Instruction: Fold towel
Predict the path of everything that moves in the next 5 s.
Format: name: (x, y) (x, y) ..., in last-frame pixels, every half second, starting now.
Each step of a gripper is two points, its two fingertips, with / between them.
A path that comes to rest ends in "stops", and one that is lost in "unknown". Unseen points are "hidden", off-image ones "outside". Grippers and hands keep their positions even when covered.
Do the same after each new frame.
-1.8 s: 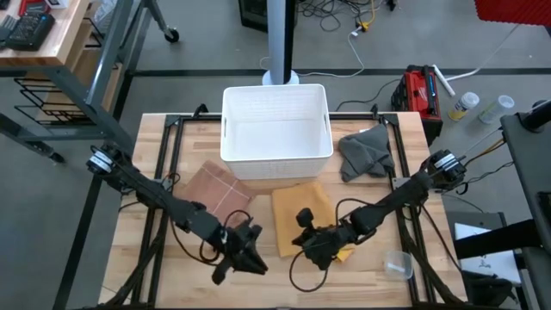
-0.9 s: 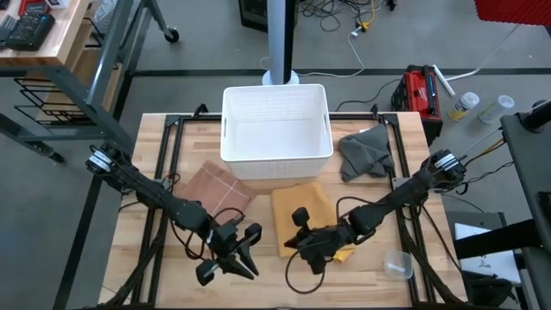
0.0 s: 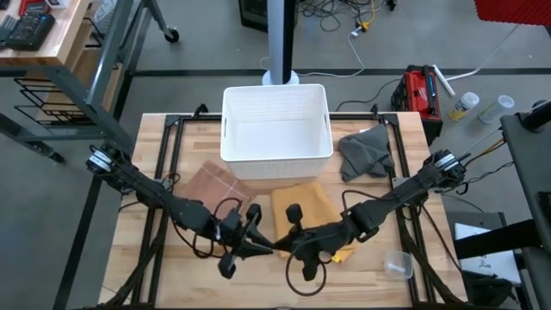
left gripper: (275, 247)/(272, 252) (276, 243)/(275, 248) (276, 236)/(274, 243) (277, 238)/(275, 244) (281, 243)/(280, 248) (279, 243)/(278, 247) (280, 239)/(279, 244) (284, 246)/(283, 251) (283, 249)/(282, 253) (280, 250)/(280, 254) (278, 250)/(278, 254)
right gripper: (270, 245)/(271, 248) (269, 245)/(270, 248) (268, 245)/(269, 248) (269, 245)/(270, 248) (273, 244)/(275, 249) (298, 246)/(299, 251) (318, 245)/(319, 248) (319, 246)/(320, 249) (314, 245)/(315, 250) (308, 242)/(309, 250) (299, 240)/(300, 247)

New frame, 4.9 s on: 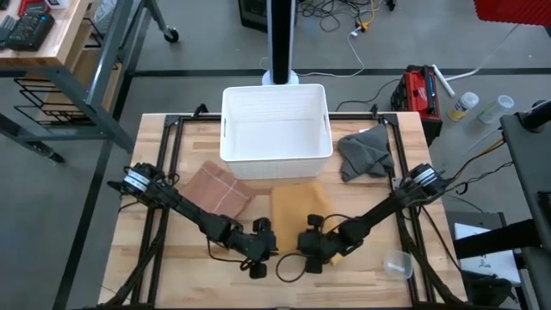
yellow towel: (306, 220) (305, 229) (305, 240) (309, 256) (308, 258) (305, 260) (304, 260) (304, 260) (307, 257) (300, 240) (287, 217)
left gripper: (278, 250)/(278, 254) (280, 253)/(279, 257) (282, 255)/(280, 259) (282, 233)/(281, 243) (279, 221)/(279, 238) (278, 222)/(279, 238) (278, 222)/(279, 238) (280, 233)/(278, 250) (285, 241)/(285, 253) (285, 231)/(287, 240) (282, 215)/(285, 221)
right gripper: (298, 242)/(299, 249) (308, 227)/(311, 233) (318, 215)/(322, 220) (317, 242)/(322, 245) (312, 253)/(318, 256) (309, 251)/(315, 253) (309, 251)/(314, 253) (309, 251)/(314, 253) (306, 243)/(311, 246) (305, 229)/(308, 235) (307, 212)/(307, 223)

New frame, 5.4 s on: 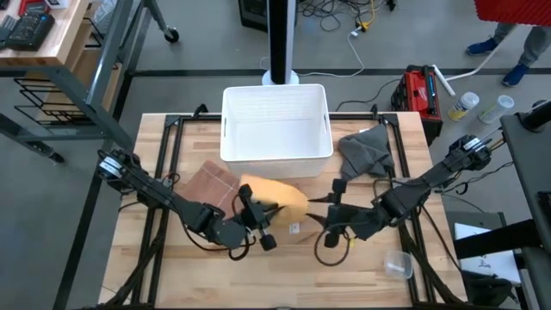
yellow towel: (277, 200) (273, 199) (276, 204) (279, 207) (279, 210) (279, 215) (280, 215) (278, 214) (266, 212) (257, 196) (257, 195)
left gripper: (280, 203)/(284, 207) (278, 199)/(281, 202) (274, 198)/(277, 201) (269, 197)/(272, 200) (268, 202)/(270, 205) (269, 208)/(270, 211) (268, 207)/(270, 210) (266, 206)/(268, 209) (257, 208)/(259, 210) (248, 195)/(251, 197) (248, 192)/(250, 194)
right gripper: (307, 201)/(306, 214) (297, 204)/(298, 214) (294, 206)/(297, 214) (298, 203)/(300, 208) (301, 202)/(302, 206) (303, 201)/(304, 206) (303, 202)/(304, 206) (307, 201)/(307, 205) (315, 195)/(317, 199) (298, 207)/(297, 211) (271, 218)/(269, 227)

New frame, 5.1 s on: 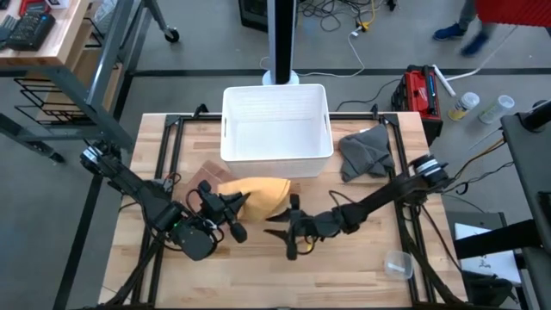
yellow towel: (257, 195) (257, 195) (258, 205) (266, 224) (310, 211) (331, 204) (321, 217) (313, 227) stops
left gripper: (248, 192)/(251, 195) (249, 192)/(251, 195) (251, 200)/(253, 203) (252, 211)/(253, 214) (248, 228)/(249, 234) (254, 237)/(255, 246) (268, 237)/(269, 247) (279, 237)/(280, 248) (275, 237)/(275, 246) (271, 238)/(271, 243) (277, 229)/(279, 246)
right gripper: (265, 220)/(263, 230) (261, 211)/(253, 223) (269, 217)/(267, 224) (285, 220)/(286, 225) (307, 203)/(306, 207) (310, 205)/(309, 209) (298, 227)/(298, 231) (292, 241)/(292, 246) (308, 224)/(308, 229) (324, 207)/(323, 213) (323, 201)/(322, 206)

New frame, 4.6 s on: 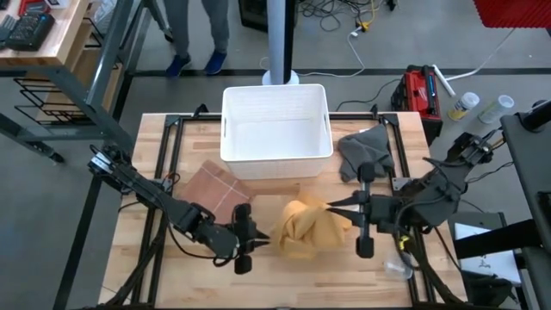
yellow towel: (311, 226) (313, 226) (312, 230) (291, 228) (273, 226) (262, 226) (261, 242) (260, 258) (263, 259) (270, 250) (278, 241)
left gripper: (270, 238)/(270, 243) (278, 226)/(281, 246) (282, 227)/(286, 239) (257, 212)/(259, 219) (238, 211)/(240, 215) (229, 231)/(230, 235) (231, 245)/(232, 250) (233, 259)/(234, 264) (232, 256)/(233, 261) (228, 240)/(229, 244) (225, 224)/(225, 228)
right gripper: (327, 204)/(326, 209) (322, 201)/(321, 206) (320, 201)/(319, 207) (311, 240)/(309, 245) (303, 259)/(301, 265) (297, 248)/(297, 257) (295, 246)/(295, 257) (292, 244)/(293, 257) (302, 230)/(303, 242) (319, 208)/(320, 217) (337, 186)/(338, 191)

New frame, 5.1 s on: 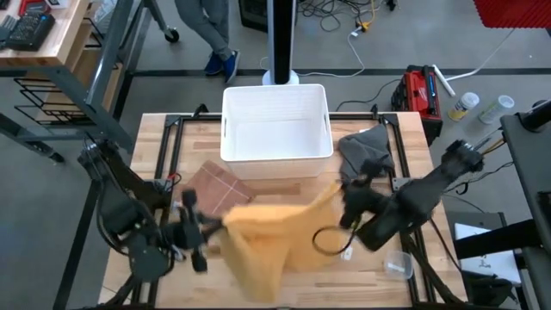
yellow towel: (279, 239) (286, 192) (289, 222) (295, 251) (296, 251) (297, 252) (297, 253) (296, 253) (293, 251) (290, 248) (286, 245)
left gripper: (224, 220)/(225, 225) (209, 186)/(208, 192) (211, 245)/(210, 249) (231, 278)/(231, 283) (230, 280)/(230, 285) (229, 282)/(229, 288) (227, 285)/(227, 290) (222, 294)/(222, 299) (217, 281)/(217, 286) (212, 253)/(212, 258) (206, 225)/(206, 229)
right gripper: (340, 182)/(341, 186) (364, 160)/(365, 165) (361, 226)/(362, 230) (366, 263)/(367, 267) (364, 266)/(365, 270) (362, 269)/(363, 273) (363, 273)/(364, 277) (366, 280)/(367, 284) (367, 268)/(368, 272) (367, 243)/(368, 247) (367, 218)/(368, 223)

